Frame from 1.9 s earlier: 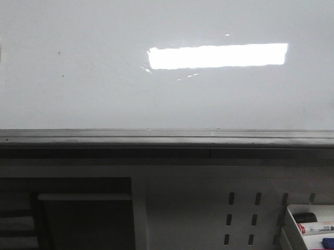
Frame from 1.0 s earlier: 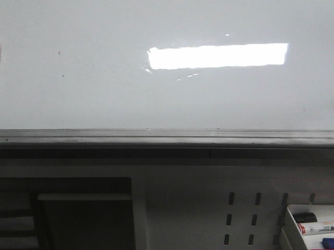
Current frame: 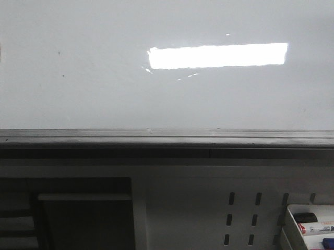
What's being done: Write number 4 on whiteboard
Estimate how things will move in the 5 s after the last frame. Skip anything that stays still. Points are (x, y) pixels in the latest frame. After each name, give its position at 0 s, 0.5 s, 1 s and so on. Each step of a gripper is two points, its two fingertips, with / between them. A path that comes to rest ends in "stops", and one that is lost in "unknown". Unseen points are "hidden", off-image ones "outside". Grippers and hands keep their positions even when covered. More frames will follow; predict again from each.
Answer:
whiteboard marker wrapped in tape: hidden hidden hidden hidden hidden hidden (0, 44) (1, 43) (1, 13) (20, 1) (55, 3)

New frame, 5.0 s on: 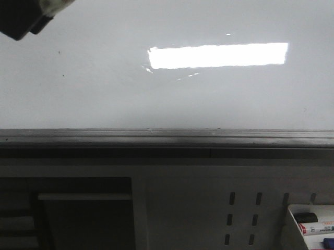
whiteboard marker wrapped in tape: (55, 3) (60, 5) (64, 6) (65, 7) (86, 3) (295, 4) (279, 3) (218, 2) (190, 16) (191, 41) (195, 39)
robot's right gripper: outside outside outside outside outside outside outside outside outside (184, 34)/(190, 35) (232, 36)/(238, 37)

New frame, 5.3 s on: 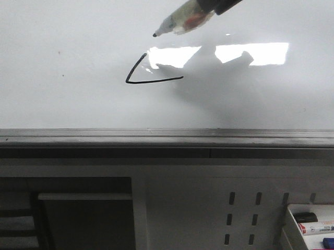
whiteboard marker wrapped in tape: (197, 11) (178, 45) (164, 4) hidden hidden hidden hidden (22, 3) hidden hidden hidden
black marker cap: hidden hidden hidden (71, 0) (99, 1) (98, 0) (75, 1) hidden hidden hidden hidden
robot's right gripper: outside (200, 84)/(205, 83) outside outside outside outside outside outside stops

